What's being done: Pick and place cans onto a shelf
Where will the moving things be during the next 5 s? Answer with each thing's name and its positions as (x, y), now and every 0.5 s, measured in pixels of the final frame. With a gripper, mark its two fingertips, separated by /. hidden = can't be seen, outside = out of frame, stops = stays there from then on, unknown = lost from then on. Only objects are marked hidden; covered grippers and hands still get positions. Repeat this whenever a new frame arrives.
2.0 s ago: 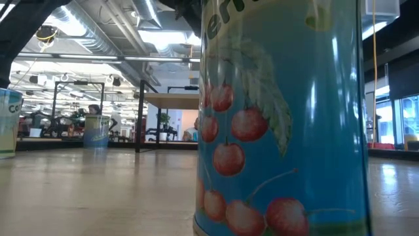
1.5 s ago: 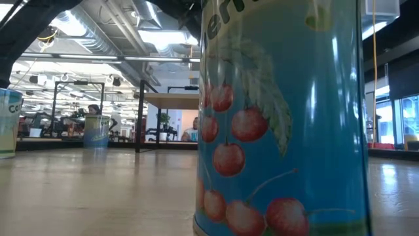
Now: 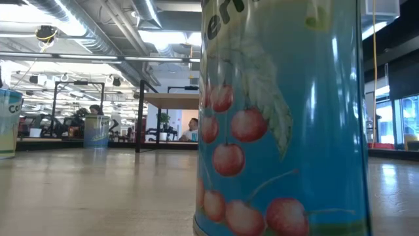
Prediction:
blue cherries can: (282, 115) (282, 115) (282, 115) (282, 115) (282, 115) (279, 115) (275, 115) (271, 115) (250, 98) (237, 74) (235, 45)
robot's right gripper: outside outside outside outside outside/(255, 19) (259, 21)/(256, 39) (247, 15)/(244, 32) (251, 47)/(249, 60) (229, 58)/(229, 58) (226, 25)/(226, 25) (221, 5)/(221, 5)

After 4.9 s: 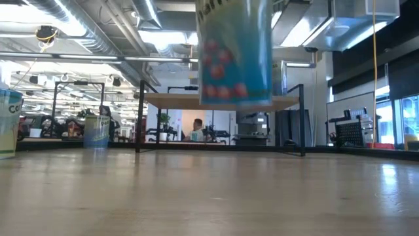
blue cherries can: (235, 47) (234, 38) (235, 40) (236, 45) (240, 57) (242, 62) (242, 66) (242, 72) (241, 75) stops
robot's right gripper: (223, 10)/(223, 10) (229, 11)/(229, 11) (232, 16)/(232, 16) (235, 25)/(235, 25) (239, 40)/(239, 40) (240, 46)/(240, 46) (240, 49)/(240, 49) (241, 58)/(241, 58) (239, 63)/(239, 63) (239, 62)/(240, 63) (237, 41)/(237, 41)

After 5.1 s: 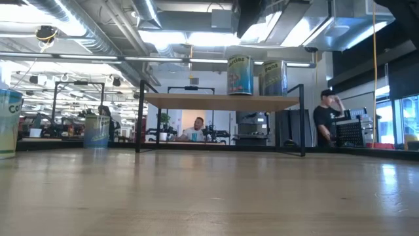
robot's left gripper: outside outside outside outside outside outside outside (5, 62)/(10, 65) (1, 76)/(5, 79) (4, 79)/(9, 82) (4, 79)/(9, 82)
robot's right gripper: (237, 39)/(237, 39) (231, 61)/(231, 61) (233, 63)/(233, 63) (236, 64)/(236, 64) (221, 16)/(221, 16) outside outside outside outside stops

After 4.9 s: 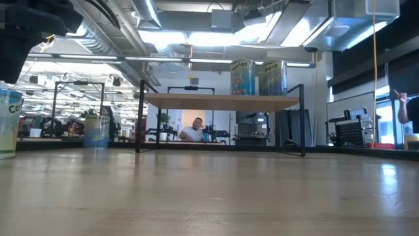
yellow and blue corn can: (5, 123) (4, 124) (7, 119) (50, 64) (117, 39) (165, 47) (193, 69) (208, 71) (208, 78) stops
robot's left gripper: (4, 79)/(9, 82) outside outside (43, 32)/(43, 31) (129, 0)/(129, 0) (161, 27)/(161, 27) (192, 52)/(192, 52) (204, 58)/(204, 58) (204, 64)/(204, 64) stops

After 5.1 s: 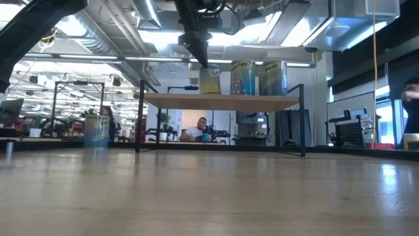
robot's left gripper: (207, 66)/(207, 66) (208, 64)/(207, 65) (189, 50)/(189, 50) (153, 33)/(153, 33) (120, 62)/(120, 62) (98, 86)/(99, 87) (100, 96)/(100, 96) (97, 98)/(97, 98) (96, 98)/(97, 98) (96, 110)/(96, 110) (97, 113)/(96, 113)

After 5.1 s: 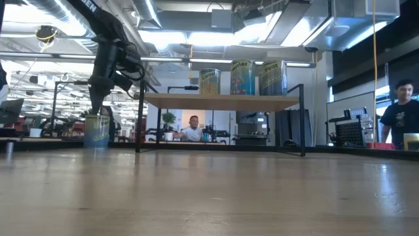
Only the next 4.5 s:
green and blue peas can: (96, 131) (96, 131) (96, 131) (100, 121) (110, 97) (136, 60) (174, 37) (192, 43) (198, 60) (203, 76)
robot's left gripper: (97, 113)/(97, 113) (99, 114)/(99, 114) (95, 119)/(95, 119) (93, 119)/(93, 120) (108, 94)/(108, 94) (132, 42)/(132, 42) (165, 11)/(165, 11) (186, 37)/(186, 37) (190, 56)/(190, 56) (193, 60)/(193, 60)

